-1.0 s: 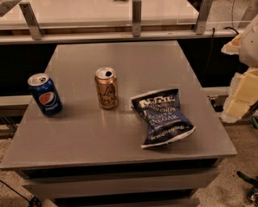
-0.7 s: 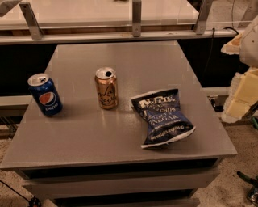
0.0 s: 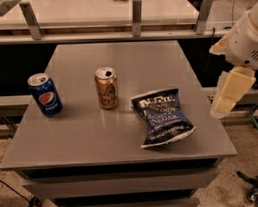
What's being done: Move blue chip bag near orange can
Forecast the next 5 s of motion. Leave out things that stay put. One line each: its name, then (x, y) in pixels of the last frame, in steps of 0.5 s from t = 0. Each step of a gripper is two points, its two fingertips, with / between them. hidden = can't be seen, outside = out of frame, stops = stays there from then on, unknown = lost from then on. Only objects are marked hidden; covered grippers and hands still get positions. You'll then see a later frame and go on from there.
blue chip bag: (163, 118) (163, 118) (163, 118) (163, 118) (163, 118) (167, 118) (169, 118) (172, 118) (180, 113) (187, 97) (183, 80)
robot gripper: (216, 115)/(210, 51) (205, 112)/(199, 54) (198, 112)/(191, 58) (193, 119)/(185, 66) (181, 130)/(175, 80) (177, 139)/(172, 90) (174, 142)/(170, 101) (173, 137)/(172, 111) (179, 125)/(181, 116) (186, 108)/(189, 100) (181, 91)/(184, 83)

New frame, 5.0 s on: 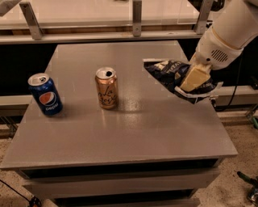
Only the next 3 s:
blue chip bag: (183, 80) (167, 71) (151, 68) (146, 66) (141, 65) (135, 67) (133, 70)
robot gripper: (181, 91)/(184, 83) (166, 81)/(169, 74) (153, 78)/(156, 70) (149, 75)/(151, 67) (144, 74)/(146, 66) (138, 75)/(140, 64) (137, 77)/(139, 58)

